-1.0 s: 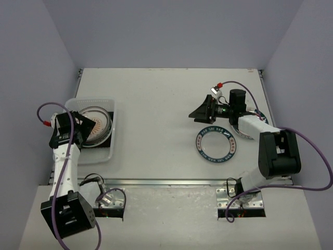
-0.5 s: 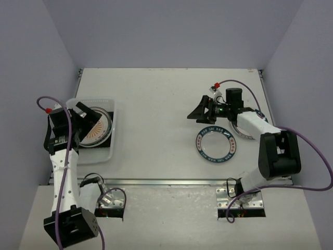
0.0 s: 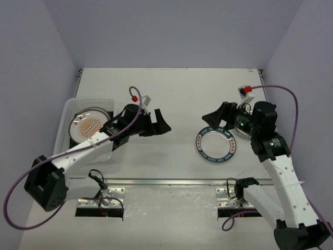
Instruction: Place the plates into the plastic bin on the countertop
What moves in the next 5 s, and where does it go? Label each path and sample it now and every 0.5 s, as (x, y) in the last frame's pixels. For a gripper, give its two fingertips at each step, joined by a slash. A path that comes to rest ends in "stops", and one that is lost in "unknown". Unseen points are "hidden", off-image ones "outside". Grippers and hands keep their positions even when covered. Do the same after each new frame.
plate with lettered teal rim: (216, 144) (216, 144) (216, 144) (213, 146) (139, 95) (87, 120) (89, 128) stops
robot's left gripper: (155, 128)/(170, 127) (192, 138)/(203, 137) (201, 137)/(202, 137) (198, 140)/(198, 140) (123, 100)/(123, 100) (75, 128)/(75, 128) (74, 142)/(81, 128) (79, 137)/(90, 122) (122, 123)/(136, 119) stops
robot's right gripper: (203, 117)/(217, 116) (211, 129)/(226, 127) (211, 131)/(226, 129) (211, 130)/(226, 128) (212, 123)/(228, 124) (206, 121)/(221, 122) (203, 122)/(218, 122) (202, 120)/(216, 122) (219, 125)/(230, 136) (236, 136)/(238, 151) (243, 135)/(241, 142)

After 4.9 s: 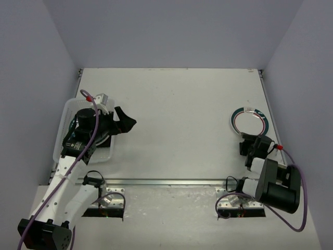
plate with green and red rings: (250, 123) (250, 123) (236, 119) (173, 110) (160, 120) (135, 119) (99, 110) (91, 120) (90, 125) stops
robot's left gripper: (120, 122)/(135, 121) (120, 122)/(135, 121) (116, 120)/(132, 120) (132, 120)/(143, 120) (140, 121)/(141, 121) (124, 115)/(124, 115) (77, 120)/(77, 120) (77, 127)/(77, 127) (71, 141)/(81, 124) (74, 140)/(86, 125) (86, 120)/(106, 114)
robot's right gripper: (242, 134)/(241, 143) (244, 136)/(243, 138) (236, 131)/(236, 131) (187, 121)/(187, 121) (173, 130)/(173, 130) (172, 123)/(178, 125) (186, 126)/(192, 129) (188, 133)/(193, 135) (189, 133)/(194, 134) (189, 133)/(195, 133) (215, 124)/(233, 119)

